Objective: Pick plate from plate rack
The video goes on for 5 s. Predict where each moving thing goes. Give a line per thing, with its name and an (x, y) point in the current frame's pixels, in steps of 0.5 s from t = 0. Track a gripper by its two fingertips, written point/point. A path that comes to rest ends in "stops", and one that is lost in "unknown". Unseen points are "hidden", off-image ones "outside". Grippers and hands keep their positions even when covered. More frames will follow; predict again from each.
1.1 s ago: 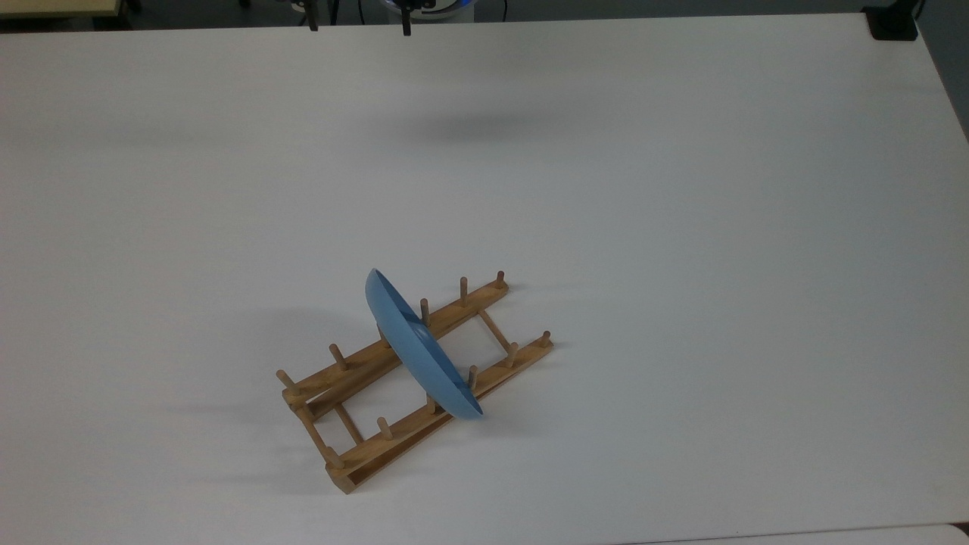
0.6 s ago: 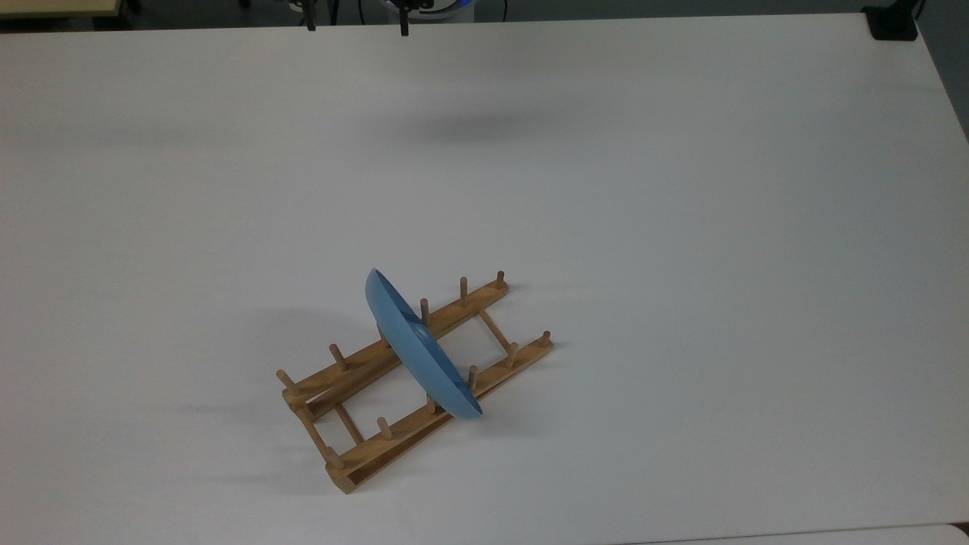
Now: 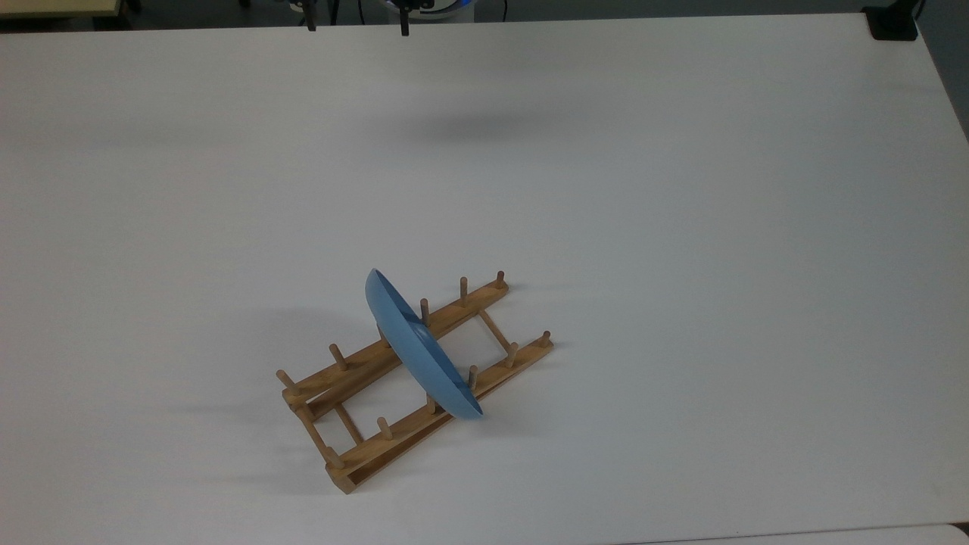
gripper: (318, 25)/(402, 30) (319, 26)/(403, 31) (321, 42)/(405, 46) (314, 84)/(398, 90) (325, 135)/(408, 142) (334, 181)/(417, 198) (335, 225)/(406, 247) (361, 261)/(405, 277) (365, 269)/(395, 280) (361, 271)/(388, 281) (365, 276)/(373, 278)

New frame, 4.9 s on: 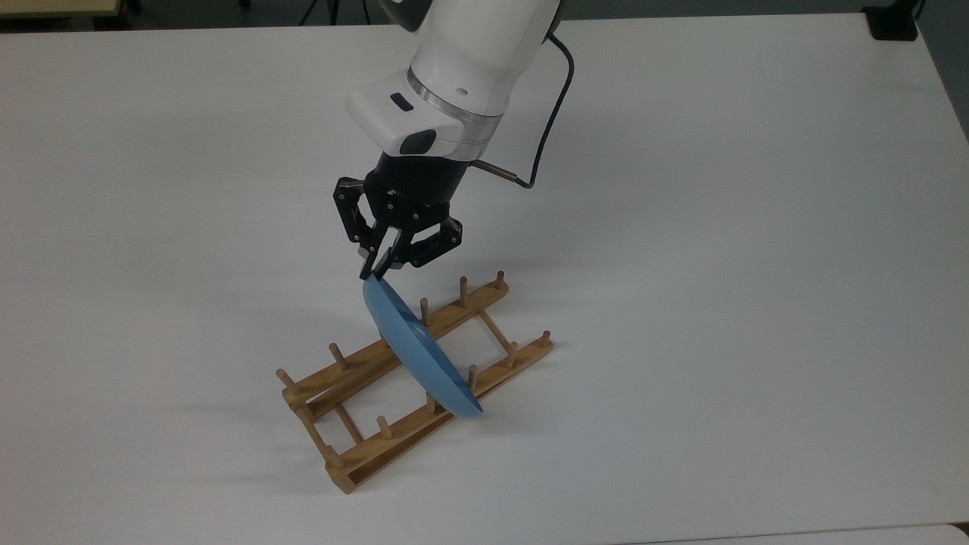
blue plate: (422, 345) (416, 346) (406, 338) (393, 320) (418, 308) (460, 276) (499, 211) (519, 161) stops
gripper: (364, 275)/(375, 279) (358, 278)/(362, 279) (337, 270)/(341, 272) (312, 250)/(316, 252) (328, 247)/(332, 249) (379, 224)/(383, 225) (417, 179)/(421, 179) (446, 159)/(450, 158) (459, 171)/(461, 170) (467, 182)/(470, 180) (450, 193)/(480, 174)

